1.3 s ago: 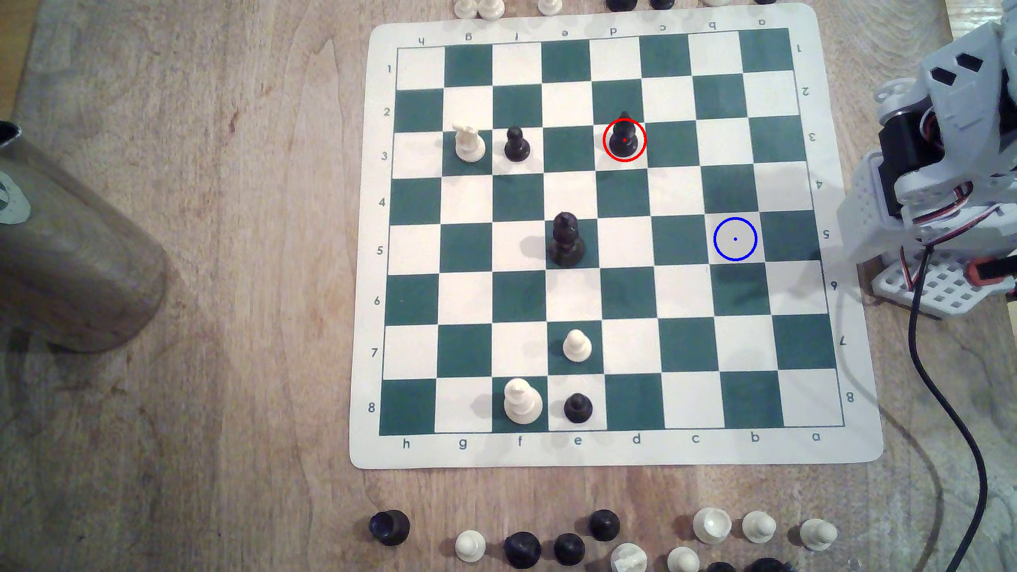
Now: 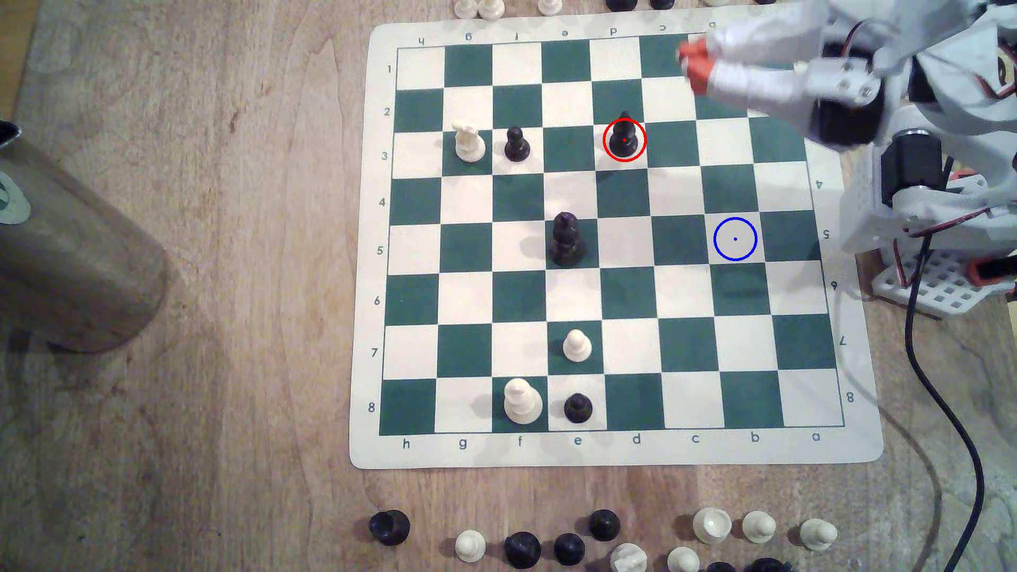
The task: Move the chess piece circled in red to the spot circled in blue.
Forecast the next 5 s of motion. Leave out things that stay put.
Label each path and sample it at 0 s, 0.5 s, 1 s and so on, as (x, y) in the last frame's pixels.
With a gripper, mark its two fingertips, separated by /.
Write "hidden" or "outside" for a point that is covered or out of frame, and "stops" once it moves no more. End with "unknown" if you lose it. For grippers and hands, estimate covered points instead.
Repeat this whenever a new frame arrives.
black chess bishop: (625, 137) (625, 137) (625, 137) (625, 137) (625, 137) (625, 137) (625, 137) (625, 137) (626, 128) (651, 144) (679, 174)
gripper: (675, 71)/(675, 72) (674, 100)/(668, 131) (657, 94)/(644, 134) (639, 98)/(624, 132) (638, 111)/(624, 143) (623, 114)/(610, 145) (611, 118)/(600, 146) (616, 121)/(613, 130) (614, 115)/(611, 123) (639, 119)/(637, 129) (705, 174)/(706, 185)

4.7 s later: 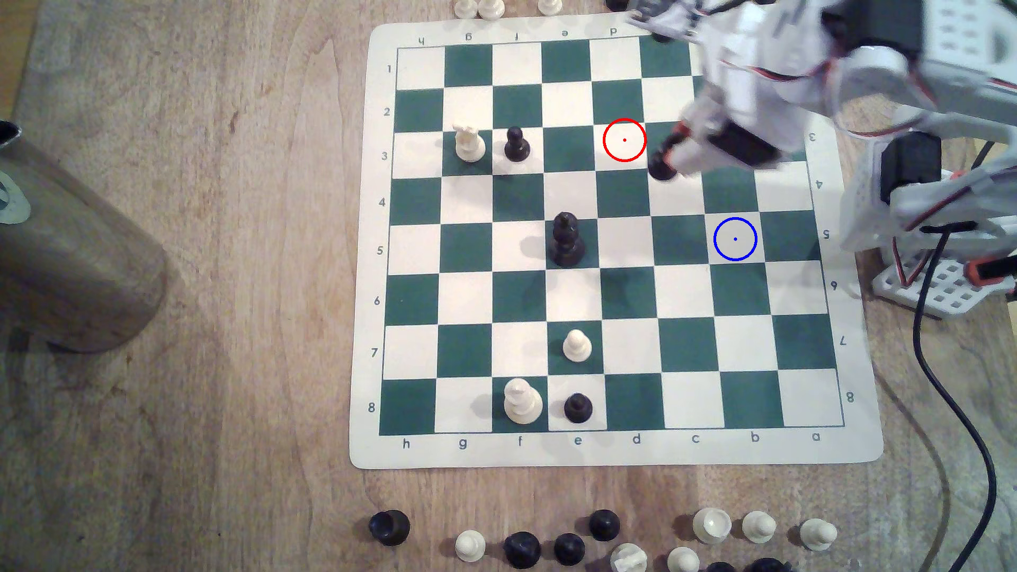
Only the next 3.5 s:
black chess bishop: (666, 159) (688, 184) (709, 210) (731, 235) stops
gripper: (671, 144)/(669, 154) (723, 205)/(724, 216) (736, 228)/(738, 239) (735, 221)/(736, 232) (736, 222)/(737, 232) (732, 221)/(733, 231) (734, 219)/(737, 247) (765, 221)/(771, 261)

